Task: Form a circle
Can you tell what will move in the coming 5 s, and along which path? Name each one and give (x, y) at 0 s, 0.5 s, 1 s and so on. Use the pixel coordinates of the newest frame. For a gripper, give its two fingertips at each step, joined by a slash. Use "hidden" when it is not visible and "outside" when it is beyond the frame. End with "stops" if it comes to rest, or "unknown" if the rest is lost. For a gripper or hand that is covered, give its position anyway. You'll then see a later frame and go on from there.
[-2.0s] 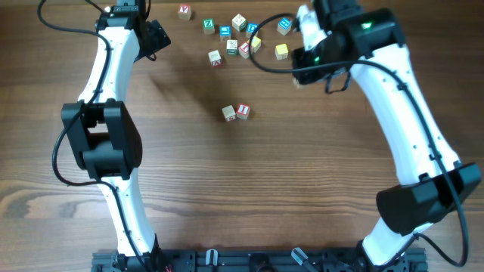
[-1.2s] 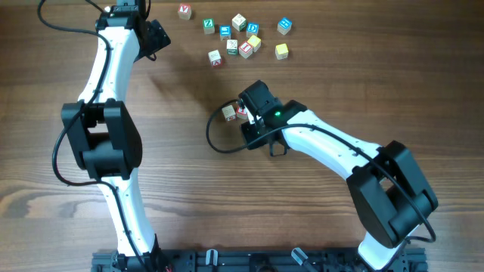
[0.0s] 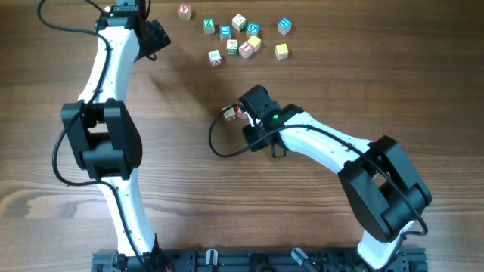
robot's right gripper: (254, 137)/(262, 133) (250, 131)/(259, 127) (249, 132)/(260, 126) (250, 130)/(259, 126) (250, 130)/(259, 126) (249, 130)/(259, 125) (249, 130)/(259, 125) (244, 127)/(259, 119) (269, 103)/(269, 103) (269, 125)/(269, 125) (263, 119)/(263, 119)

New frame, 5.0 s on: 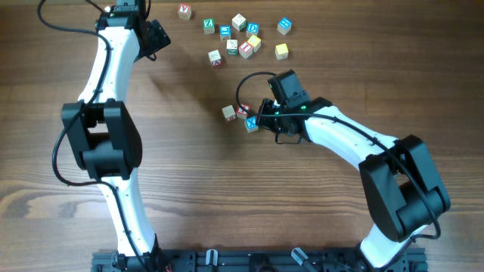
robot's right gripper: (263, 119)/(263, 119) (263, 119)/(263, 119) (264, 121)/(264, 121) (264, 122)/(264, 122) (262, 123)/(262, 123) (261, 122)/(262, 122) (262, 124)/(262, 124) (258, 127)/(258, 127) (257, 127)/(257, 128) (257, 127)/(257, 128) (263, 124)/(263, 124)

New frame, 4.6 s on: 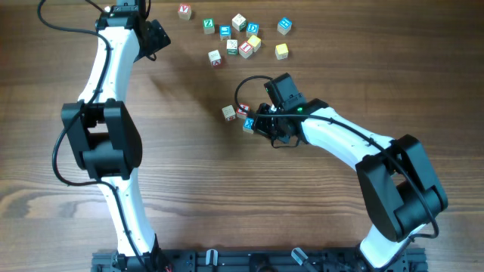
robot's right gripper: (257, 127)/(257, 128) (264, 125)/(264, 125) (261, 130)/(261, 130) (285, 94)/(286, 94) (294, 8)/(303, 6) (271, 20)/(305, 13) (264, 41)/(296, 35) (277, 47)/(289, 44) (276, 49)/(289, 45) (274, 54)/(289, 49) (276, 57)/(286, 53)

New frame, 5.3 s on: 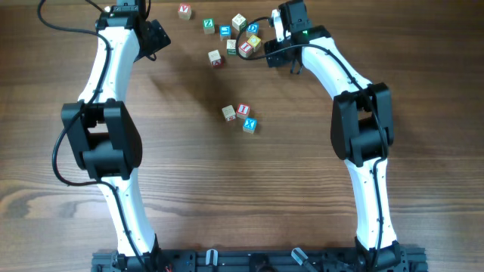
robot's right gripper: (269, 53)/(291, 46) (273, 50)/(287, 45) (275, 44)/(288, 39) (276, 47)/(288, 43) (275, 47)/(289, 43) (276, 51)/(288, 47) (274, 52)/(287, 48) (275, 50)/(286, 46) (278, 48)/(285, 46) (271, 36)/(279, 33) (191, 125)/(199, 119)

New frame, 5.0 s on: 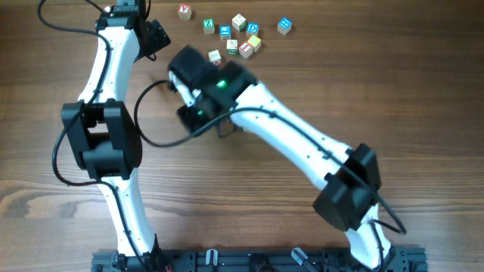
robot's left gripper: (130, 60)/(159, 43) (129, 60)/(159, 43) (129, 60)/(159, 43) (129, 60)/(159, 43) (129, 60)/(159, 43) (129, 60)/(159, 43) (130, 66)/(160, 50) (167, 94)/(170, 93) (184, 132)/(193, 131) (179, 138)/(200, 136) (192, 147)/(206, 147)
robot's right gripper: (191, 125)/(199, 119) (193, 142)/(202, 139) (188, 142)/(210, 136) (219, 66)/(256, 64) (320, 48)/(356, 54) (329, 26)/(365, 33) stops

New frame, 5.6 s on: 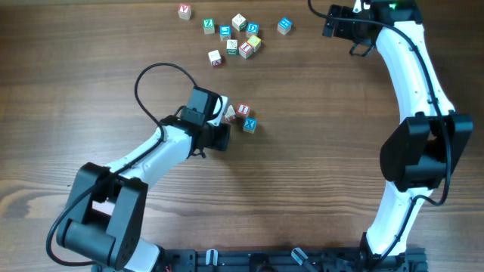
robot's left gripper: (213, 133)/(228, 137) (215, 135)/(224, 137) (213, 130)/(225, 133) (216, 128)/(224, 130) (214, 125)/(224, 127) (214, 127)/(223, 129) (213, 128)/(223, 129) (214, 128)/(224, 129) (214, 127)/(227, 129) (215, 127)/(226, 129) (216, 109)/(228, 110)

